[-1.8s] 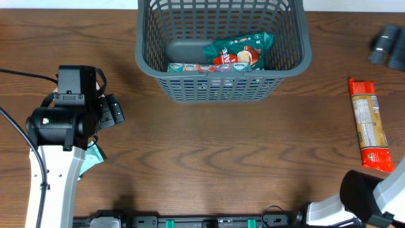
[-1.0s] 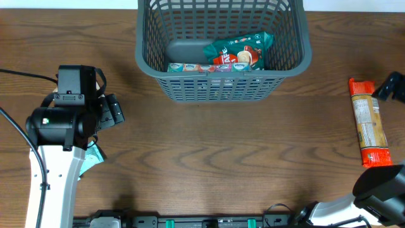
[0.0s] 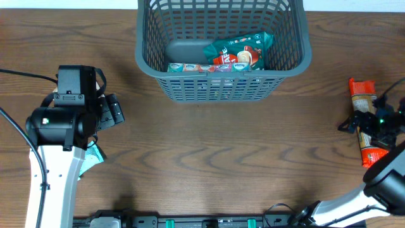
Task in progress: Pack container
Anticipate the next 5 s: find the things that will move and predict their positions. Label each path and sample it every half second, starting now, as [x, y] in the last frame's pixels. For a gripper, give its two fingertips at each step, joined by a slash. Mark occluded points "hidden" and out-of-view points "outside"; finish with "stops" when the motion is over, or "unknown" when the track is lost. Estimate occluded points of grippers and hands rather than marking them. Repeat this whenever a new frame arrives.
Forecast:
orange spaghetti packet: [371, 125] [371, 125] [371, 125] [371, 125] [371, 125] [371, 124] [363, 110] [369, 54] [305, 13] [237, 22] [220, 37]
right gripper: [340, 128]/[361, 130] [354, 104]/[371, 105] [356, 114]/[373, 113] [356, 122]/[373, 119] [357, 120]/[376, 119] [359, 124]/[377, 124] [354, 112]/[371, 113] [360, 54]/[375, 60] [305, 15]/[316, 10] [237, 27]/[247, 15] [221, 48]/[232, 35]

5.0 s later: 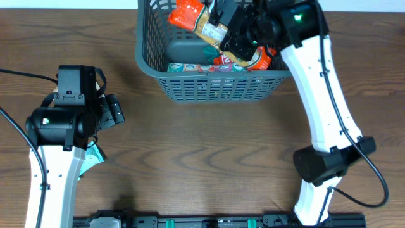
orange spaghetti packet: [220, 37] [220, 49] [220, 72] stops
left gripper: [116, 99]/[123, 119] [116, 99]/[123, 119] [116, 99]/[123, 119] [116, 99]/[123, 119] [116, 99]/[123, 119] [116, 99]/[123, 119] [116, 96]/[123, 116] [114, 87]/[122, 109] [97, 83]/[108, 101] [89, 79]/[101, 96] [95, 84]/[104, 99]
right gripper: [221, 48]/[232, 35] [221, 61]/[230, 49] [213, 72]/[233, 75] [244, 30]/[253, 15] [360, 41]/[374, 46] [392, 46]/[402, 52] [398, 48]/[404, 53] stops

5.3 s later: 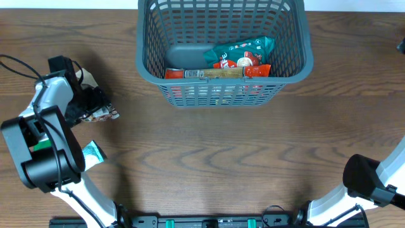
beige and brown snack pouch: [92, 98] [83, 73] [73, 49] [111, 41] [161, 37] [211, 33] [207, 43] [191, 54] stops
left gripper: [99, 89]/[106, 103] [88, 72]/[95, 85] [77, 55]/[84, 67] [112, 49]/[119, 60] [158, 44]/[166, 56] [205, 40]/[212, 52] [192, 38]/[195, 56] [163, 45]/[162, 70] [133, 87]/[133, 111] [120, 123]/[121, 146] [103, 130]/[110, 151]

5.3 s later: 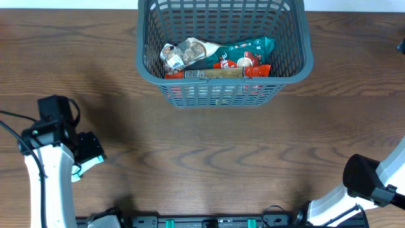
light blue wipes packet: [82, 161] [82, 161] [83, 161] [83, 160] [86, 155] [91, 138] [84, 84] [118, 30] [173, 10] [213, 8] [212, 22]
left gripper: [93, 134]/[103, 155] [94, 133]/[104, 152] [98, 139]/[106, 156] [96, 141]/[104, 156] [95, 139]/[102, 154] [97, 122]/[104, 140] [88, 82]/[98, 97] [116, 34]/[132, 38] [170, 17]/[186, 20] [208, 6]/[224, 11] [207, 22]/[222, 30]

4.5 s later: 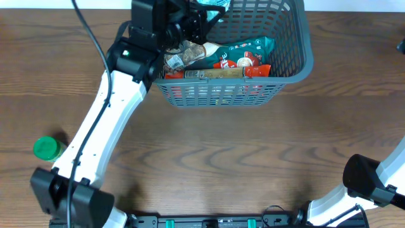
light blue wipes packet: [213, 8] [212, 22] [208, 43] stops
left gripper: [208, 6]/[224, 11] [207, 22]/[222, 30] [219, 24]/[234, 32] [157, 48]/[173, 61] [95, 73]/[112, 89] [56, 91]/[73, 109] [49, 101]/[67, 115] [43, 111]/[61, 120] [42, 116]/[60, 123] [45, 124]/[62, 129] [46, 126]/[63, 132]

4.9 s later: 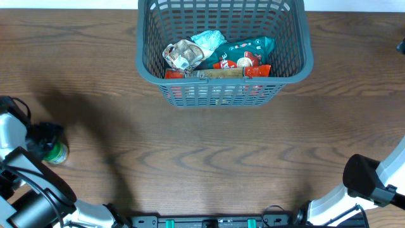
green-lidded jar: [51, 150] [51, 150] [51, 151] [53, 151] [57, 133] [43, 71] [116, 8] [185, 17] [195, 35] hidden hidden
left gripper: [46, 125]/[62, 130] [49, 130]/[66, 137] [48, 139]/[64, 140] [48, 140]/[64, 141] [51, 122]/[67, 126] [42, 62]/[58, 68] [119, 6]/[140, 6] [187, 14]/[204, 22] [202, 30]/[217, 43] [208, 35]/[221, 52] [208, 34]/[221, 53]

